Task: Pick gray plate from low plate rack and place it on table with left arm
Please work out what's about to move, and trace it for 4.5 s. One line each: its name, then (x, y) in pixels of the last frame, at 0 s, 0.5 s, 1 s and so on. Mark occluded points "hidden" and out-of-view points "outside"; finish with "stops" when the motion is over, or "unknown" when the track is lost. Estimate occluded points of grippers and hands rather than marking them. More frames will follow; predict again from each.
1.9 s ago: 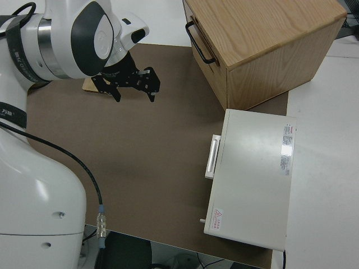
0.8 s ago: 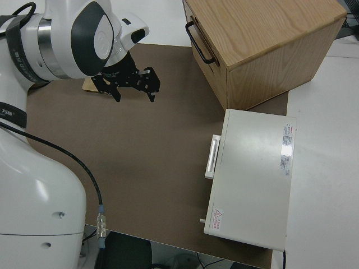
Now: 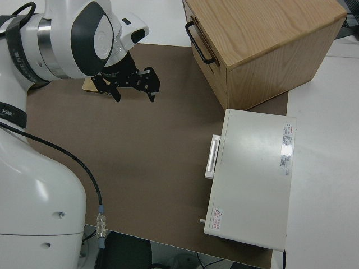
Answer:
gray plate: hidden hidden hidden (17, 128) (30, 134) (36, 135) (41, 136) (46, 137) stops

